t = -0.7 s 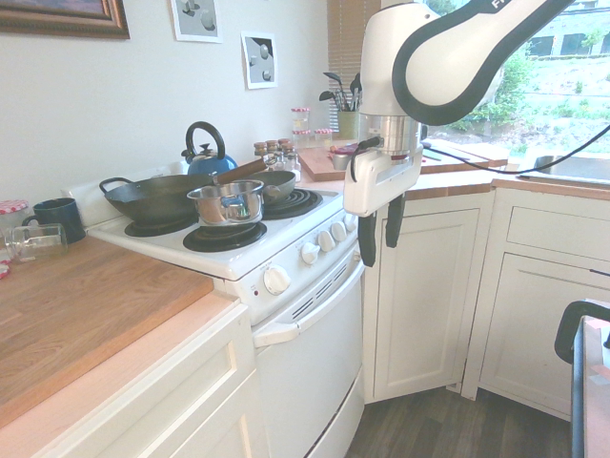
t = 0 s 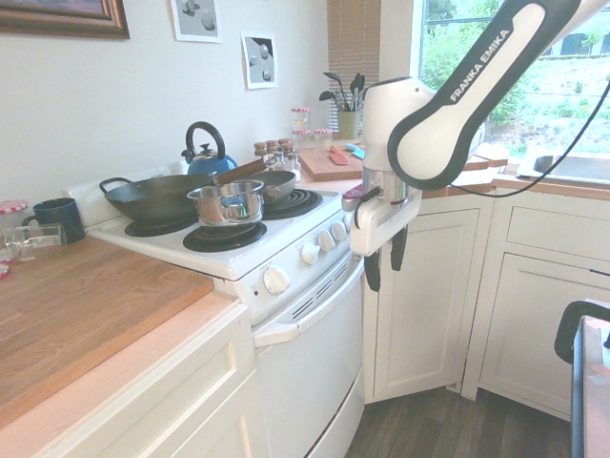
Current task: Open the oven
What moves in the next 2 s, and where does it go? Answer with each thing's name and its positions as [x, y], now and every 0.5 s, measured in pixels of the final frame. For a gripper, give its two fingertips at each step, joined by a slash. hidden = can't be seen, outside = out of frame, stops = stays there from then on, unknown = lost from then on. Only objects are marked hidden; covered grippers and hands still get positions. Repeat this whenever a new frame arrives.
white oven door: [311, 356] [311, 356] [311, 356] [315, 359] [322, 363]
robot gripper: [376, 291]/[396, 271] [347, 302]/[368, 284] [320, 306]/[342, 290] [326, 318]/[347, 300] [352, 327]/[372, 307]

